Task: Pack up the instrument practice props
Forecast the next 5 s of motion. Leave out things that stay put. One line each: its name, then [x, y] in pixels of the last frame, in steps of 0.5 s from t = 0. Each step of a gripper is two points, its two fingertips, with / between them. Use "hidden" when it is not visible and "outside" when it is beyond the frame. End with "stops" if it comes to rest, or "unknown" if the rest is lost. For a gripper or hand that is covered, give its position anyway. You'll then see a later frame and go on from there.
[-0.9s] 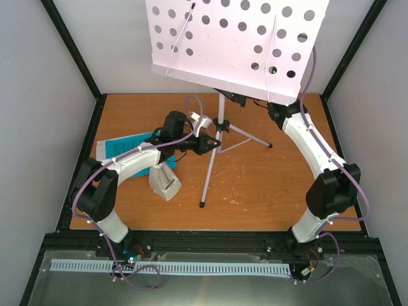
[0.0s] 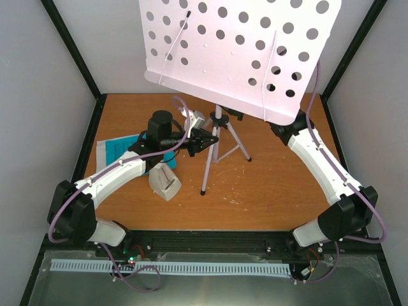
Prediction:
pink perforated music stand: [236, 78] [236, 80] [247, 84] [248, 87] [251, 88] [256, 88] [263, 88] [268, 87] [265, 95] [255, 123] [251, 141]
robot's left gripper: [215, 135]/[217, 137] [217, 135]/[218, 137] [221, 140]/[221, 142] [222, 133]/[226, 143] [218, 129]/[227, 145] [229, 133]/[238, 149] [235, 142]/[241, 154] [239, 146]/[243, 154] [232, 154]/[237, 161] [216, 177]/[222, 181] [214, 181]/[221, 184]
robot's right gripper: [210, 98]/[212, 93] [210, 103]/[213, 98] [217, 110]/[220, 106] [222, 114]/[226, 110] [222, 116]/[226, 112] [227, 113]/[231, 110] [232, 112]/[237, 109] [237, 111]/[242, 108] [237, 108]/[243, 107] [236, 132]/[240, 133] [239, 143]/[245, 145]

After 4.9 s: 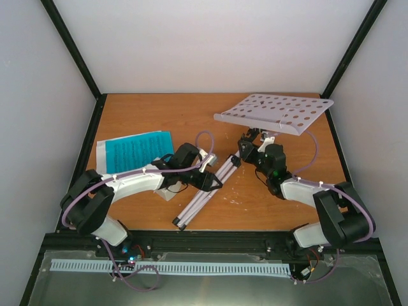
pink perforated music stand: [251, 140] [248, 147] [240, 144] [224, 136] [226, 136] stops
robot's left gripper: [214, 181]/[221, 184] [213, 185]/[220, 187] [207, 179]/[214, 180] [203, 174]/[210, 174] [201, 175]/[209, 177] [205, 171]/[216, 176] [210, 163]/[226, 171] [217, 108]/[232, 117] [107, 88]/[124, 82] [97, 152]/[115, 143] [97, 145]/[118, 139]
robot's right gripper: [239, 142]/[245, 144] [237, 148]/[246, 150] [235, 152]/[249, 151] [240, 156]/[256, 154] [251, 151]/[272, 149] [255, 151]/[278, 149] [254, 145]/[277, 142] [250, 102]/[276, 99] [292, 109]/[316, 115] [286, 147]/[309, 151] [283, 144]/[306, 146]

